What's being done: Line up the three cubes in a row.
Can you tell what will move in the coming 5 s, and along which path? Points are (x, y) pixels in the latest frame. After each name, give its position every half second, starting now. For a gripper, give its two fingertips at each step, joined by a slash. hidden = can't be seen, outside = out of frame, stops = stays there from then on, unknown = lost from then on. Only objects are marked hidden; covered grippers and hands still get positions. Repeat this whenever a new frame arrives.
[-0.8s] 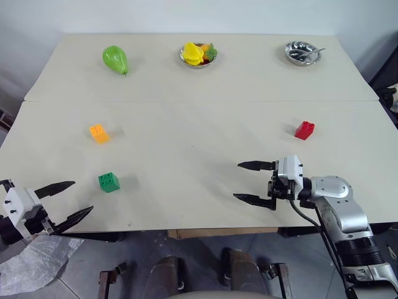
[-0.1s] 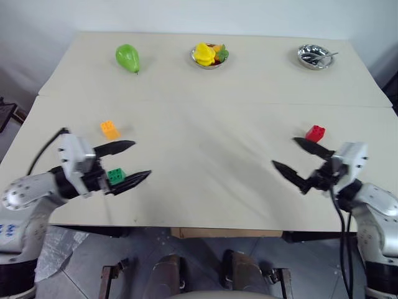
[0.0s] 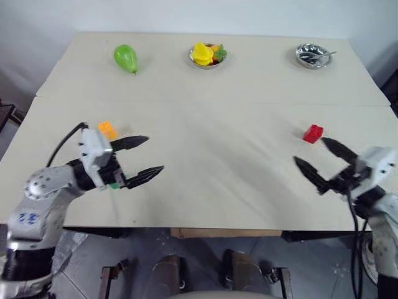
red cube: (313, 134) (302, 130) (305, 129) (276, 139) (247, 150) (242, 159) (242, 159) (244, 160) (245, 160) (247, 161) (253, 162)
green cube: (116, 179) (110, 183) (110, 183) (110, 183) (110, 183) (109, 183) (109, 183) (110, 182) (110, 182) (127, 173) (185, 147)
orange cube: (108, 131) (99, 135) (99, 134) (99, 134) (99, 134) (99, 134) (98, 134) (100, 133) (100, 133) (104, 132) (114, 128)
left gripper: (149, 138)/(164, 166) (172, 143)/(183, 171) (172, 145)/(183, 173) (167, 146)/(178, 174) (162, 146)/(173, 175) (153, 143)/(166, 172) (98, 159)/(118, 184) (39, 188)/(63, 207) (78, 181)/(94, 203) (126, 166)/(134, 184) (183, 140)/(187, 155)
right gripper: (321, 138)/(294, 156) (351, 140)/(320, 145) (322, 128)/(294, 127) (285, 135)/(269, 141) (249, 142)/(244, 154) (239, 147)/(238, 165) (239, 147)/(241, 175) (246, 156)/(251, 190) (255, 163)/(260, 197) (263, 172)/(267, 206) (284, 177)/(282, 209)

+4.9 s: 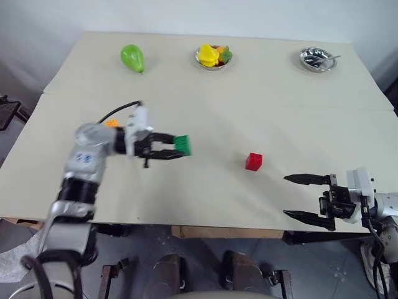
red cube: (254, 162) (252, 161) (251, 161) (246, 160) (251, 161) (249, 161) (251, 162) (251, 162) (248, 161) stops
green cube: (182, 146) (197, 151) (211, 157) (206, 157) (211, 158) (209, 158) (211, 158) (211, 158) (208, 158) stops
orange cube: (114, 128) (112, 129) (109, 130) (102, 132) (109, 130) (107, 131) (109, 130) (122, 133) (177, 149) (173, 152) (170, 155)
left gripper: (180, 140)/(185, 154) (195, 141)/(198, 160) (209, 143)/(211, 166) (134, 147)/(146, 170) (47, 177)/(82, 180) (83, 144)/(119, 137) (97, 129)/(122, 124) (118, 132)/(128, 132) (176, 141)/(178, 155) (174, 143)/(176, 160) (172, 145)/(173, 164)
right gripper: (284, 178)/(283, 211) (285, 170)/(280, 201) (285, 163)/(277, 192) (257, 147)/(250, 178) (243, 140)/(237, 171) (241, 145)/(237, 176) (239, 148)/(234, 179) (248, 151)/(242, 181) (282, 166)/(275, 196) stops

